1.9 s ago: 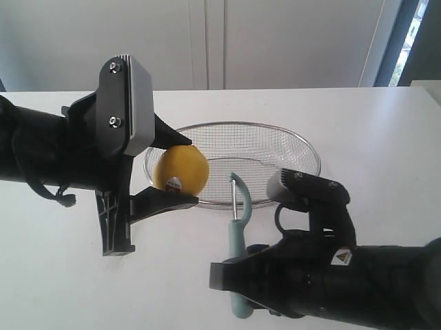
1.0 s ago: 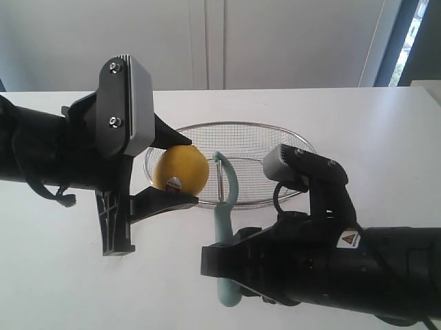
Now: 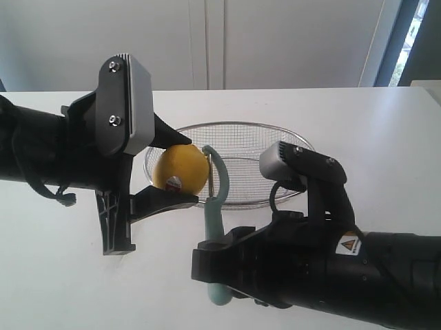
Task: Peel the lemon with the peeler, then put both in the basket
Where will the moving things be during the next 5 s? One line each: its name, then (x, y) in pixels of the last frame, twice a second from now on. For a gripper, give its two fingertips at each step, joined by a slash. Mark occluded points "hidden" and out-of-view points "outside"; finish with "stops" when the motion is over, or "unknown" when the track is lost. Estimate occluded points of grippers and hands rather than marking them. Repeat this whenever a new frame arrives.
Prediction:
teal peeler: (216, 226) (220, 209) (226, 188) (255, 157) (291, 184) (261, 232) (228, 227) (219, 214) (218, 211) (223, 190) (279, 129)
robot's right gripper: (199, 256)/(220, 255) (202, 241)/(223, 242) (206, 224)/(226, 225) (225, 193)/(244, 193) (271, 221)/(288, 219) (245, 269)/(264, 271) (211, 246)/(230, 247) (202, 241)/(223, 243) (201, 236)/(222, 238) (202, 220)/(223, 223) (242, 177)/(260, 177)

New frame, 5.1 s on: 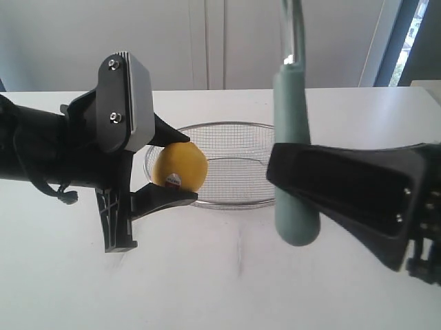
yellow lemon with sticker: (180, 168) (180, 168) (180, 168) (180, 168) (180, 168) (180, 168) (180, 168) (180, 168) (176, 166) (142, 157) (76, 157)
teal peeler: (293, 115) (307, 181) (231, 225) (216, 225) (216, 215) (217, 206) (218, 198) (254, 142) (381, 49) (372, 30) (294, 60)
robot's left gripper: (184, 141)/(197, 198) (184, 142)/(197, 198) (184, 142)/(197, 198) (184, 142)/(197, 198) (184, 142)/(197, 198) (184, 142)/(197, 198) (184, 142)/(197, 198) (184, 142)/(197, 198) (183, 143)/(198, 197) (128, 131)/(154, 177) (62, 147)/(97, 185)
robot's right gripper: (261, 166)/(277, 164) (285, 214)/(301, 214) (216, 251)/(235, 252) (201, 251)/(221, 252) (200, 235)/(221, 237) (199, 236)/(220, 238) (200, 224)/(221, 226) (217, 190)/(237, 191) (340, 132)/(348, 122) (339, 95)/(360, 73) (277, 95)/(294, 86)

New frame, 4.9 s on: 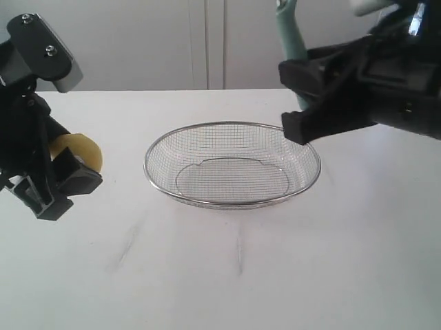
yellow lemon with sticker: (75, 157) (80, 160) (80, 160) (80, 160) (80, 160) (80, 160) (92, 168) (156, 145) (197, 151) (203, 164) (203, 166)
teal peeler: (296, 52) (286, 91) (266, 137) (269, 159) (253, 168) (236, 177) stops
robot's left gripper: (62, 144)/(97, 183) (66, 148)/(101, 186) (66, 148)/(101, 186) (66, 148)/(101, 186) (66, 148)/(101, 186) (66, 147)/(101, 185) (78, 155)/(113, 191) (147, 126)/(184, 148) (194, 141)/(225, 157) (199, 155)/(228, 171) (198, 158)/(226, 175)
robot's right gripper: (280, 80)/(301, 69) (282, 114)/(298, 108) (262, 155)/(276, 150) (265, 175)/(279, 170) (254, 185)/(272, 179) (308, 127)/(314, 124) (437, 96)/(437, 96) outside outside outside outside

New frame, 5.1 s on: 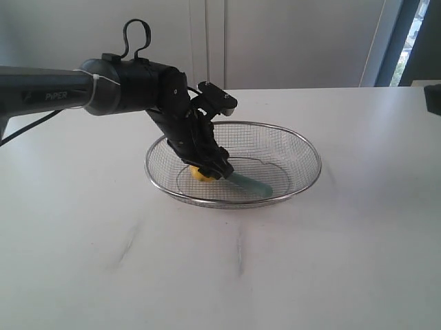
robot's left gripper: (198, 158)/(226, 175) (198, 156)/(228, 174) (194, 109)/(203, 114) (113, 127)/(115, 129) (41, 165)/(44, 167) stops

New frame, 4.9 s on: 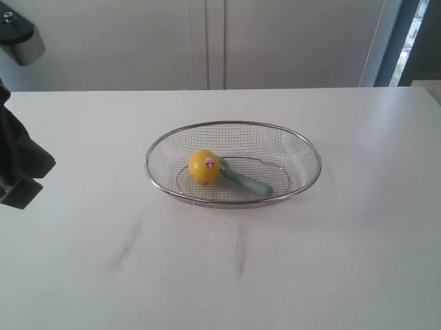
robot's left gripper: (41, 165)/(43, 167) (41, 165)/(43, 167) (41, 165)/(43, 167) (41, 165)/(43, 167) (41, 165)/(43, 167) (41, 165)/(43, 167) (41, 165)/(43, 167) (37, 164)/(39, 166) outside outside outside

